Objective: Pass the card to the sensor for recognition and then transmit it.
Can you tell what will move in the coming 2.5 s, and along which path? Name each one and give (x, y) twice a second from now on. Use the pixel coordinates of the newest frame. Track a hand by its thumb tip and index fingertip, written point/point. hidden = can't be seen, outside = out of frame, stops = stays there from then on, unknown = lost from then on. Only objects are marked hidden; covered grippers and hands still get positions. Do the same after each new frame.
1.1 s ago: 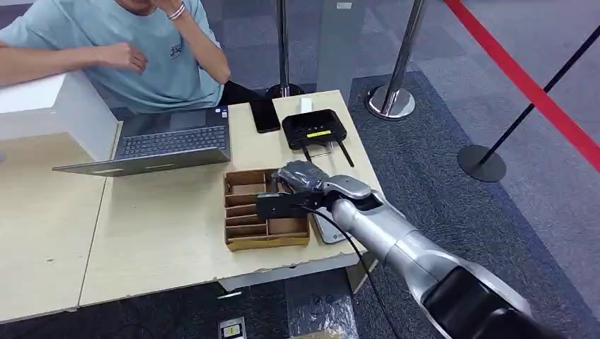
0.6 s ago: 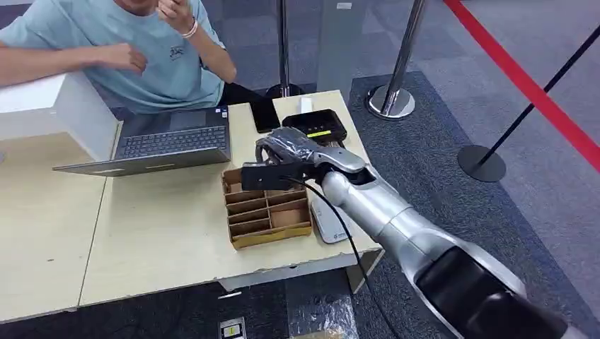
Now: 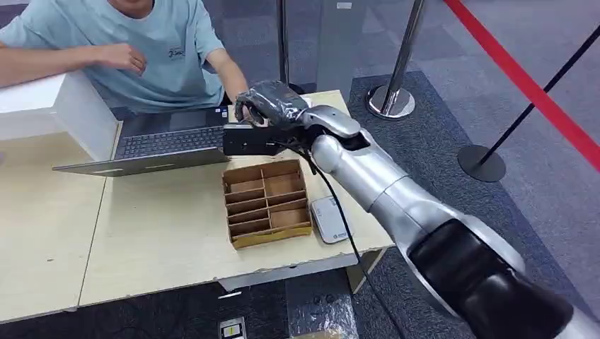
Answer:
small card: (239, 127) (221, 111) (203, 99) (182, 87) (168, 84) (157, 81)
silver robot hand: (251, 126)/(239, 121) (237, 111)/(226, 106) (232, 106)/(223, 89) (266, 89)/(257, 59) (332, 69)/(322, 32) (384, 52)/(373, 9)
human hand on the left: (142, 62)/(146, 64) (142, 63)/(146, 66) (145, 60)/(153, 63) (147, 62)/(157, 66) (146, 69)/(157, 73) (145, 74)/(157, 79)
human hand on the right: (245, 111)/(247, 123) (232, 97)/(233, 112) (208, 91)/(202, 101) (183, 82)/(176, 91) (170, 76)/(165, 88) (159, 72)/(157, 86)

